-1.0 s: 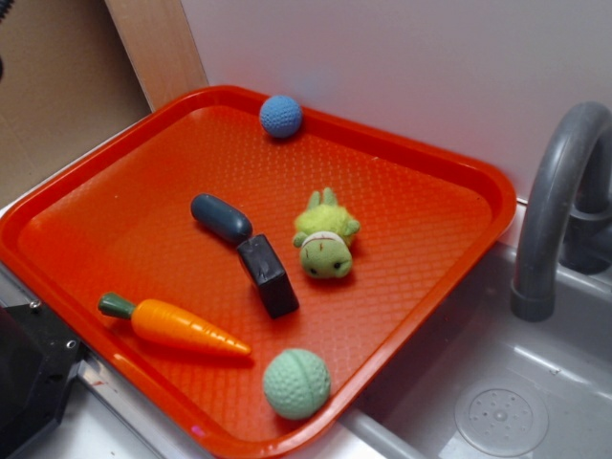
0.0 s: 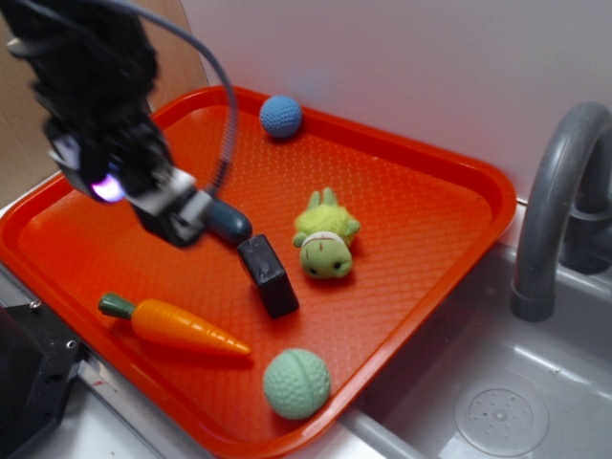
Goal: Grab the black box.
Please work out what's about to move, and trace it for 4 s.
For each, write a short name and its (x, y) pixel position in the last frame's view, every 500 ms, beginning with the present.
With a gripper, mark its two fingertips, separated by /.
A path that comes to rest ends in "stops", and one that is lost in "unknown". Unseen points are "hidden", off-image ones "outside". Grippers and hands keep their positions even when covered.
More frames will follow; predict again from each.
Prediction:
black box: (269, 275) (269, 275) (269, 275) (263, 277) (267, 277) (270, 276) (250, 253) (182, 170) (98, 59)
robot's right gripper: (117, 192)/(175, 223) (208, 226)/(282, 247) (244, 225)/(326, 206) (239, 247)/(321, 229) (204, 239)/(289, 222) (207, 256)/(290, 238) (246, 300)/(315, 294) (188, 187)/(235, 195) (74, 43)/(102, 55)

